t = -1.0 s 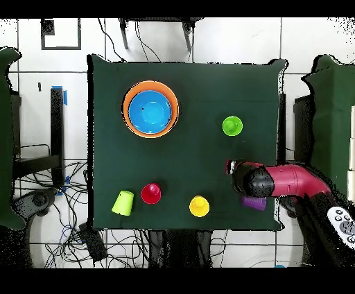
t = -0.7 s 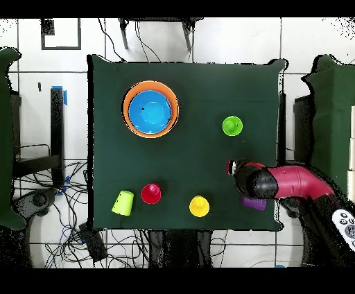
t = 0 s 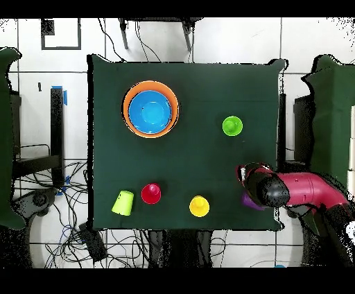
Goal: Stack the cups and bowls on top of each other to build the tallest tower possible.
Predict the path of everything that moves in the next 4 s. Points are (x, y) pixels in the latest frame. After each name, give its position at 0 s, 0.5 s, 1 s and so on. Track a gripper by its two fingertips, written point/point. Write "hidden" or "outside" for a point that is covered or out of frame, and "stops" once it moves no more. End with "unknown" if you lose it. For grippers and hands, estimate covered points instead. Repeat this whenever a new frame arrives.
red bowl: (256, 176) (256, 176) (256, 177) (255, 178) (255, 178) (232, 164) (181, 155) (174, 156) (177, 155)
purple cup: (254, 201) (254, 201) hidden hidden hidden (255, 195) (255, 191) (255, 193) (255, 195)
gripper: (240, 165)/(251, 164) (240, 169)/(250, 167) (233, 180)/(243, 177) (240, 183)/(240, 183) (239, 183)/(239, 183) (216, 170)/(216, 170) (176, 164)/(176, 164) (158, 163)/(158, 163) (166, 156)/(166, 156)

